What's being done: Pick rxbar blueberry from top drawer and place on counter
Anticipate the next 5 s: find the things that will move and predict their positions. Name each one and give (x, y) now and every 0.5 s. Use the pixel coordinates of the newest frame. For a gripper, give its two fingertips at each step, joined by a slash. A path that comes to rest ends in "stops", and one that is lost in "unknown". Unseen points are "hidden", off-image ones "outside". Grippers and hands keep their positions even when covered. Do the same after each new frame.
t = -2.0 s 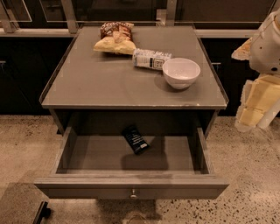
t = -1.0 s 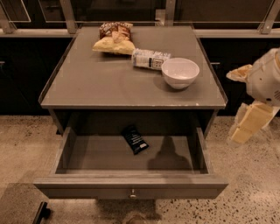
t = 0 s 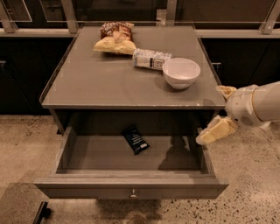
robot gripper: (198, 141)/(217, 88) (191, 154)/(213, 104) (189, 161)/(213, 113) (182, 163)/(203, 116) (177, 163)/(195, 117) (175, 162)/(199, 118) (168, 156)/(194, 118) (162, 155)/(187, 119) (160, 157)/(182, 119) (151, 157)/(173, 121) (142, 155)/(163, 121)

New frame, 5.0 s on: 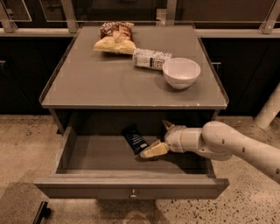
dark blue rxbar wrapper: (135, 140) (135, 140) (135, 140) (135, 140) (135, 140) (135, 138) (134, 138) (139, 134) (143, 137) (146, 136) (146, 126)
robot gripper: (142, 155)/(163, 121) (134, 156)/(155, 123) (127, 157)/(148, 123) (125, 159)/(146, 124) (125, 157)/(143, 126) (125, 150)/(138, 129) (128, 142)/(134, 129) (131, 138)/(137, 126) (137, 140)/(142, 129) (141, 140)/(144, 128) (141, 131)/(143, 119)

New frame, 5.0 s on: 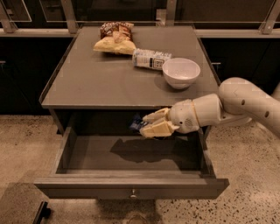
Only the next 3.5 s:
dark blue rxbar wrapper: (146, 126) (140, 109) (133, 98) (124, 92) (122, 90) stops
white bowl: (181, 73) (181, 73) (182, 71) (183, 69) stops
robot gripper: (141, 131)/(143, 119) (136, 115)/(138, 101) (128, 104)/(130, 90) (119, 97)/(121, 84) (117, 95)/(120, 82) (117, 95)/(120, 82) (117, 97)/(120, 82) (125, 112)/(130, 73)

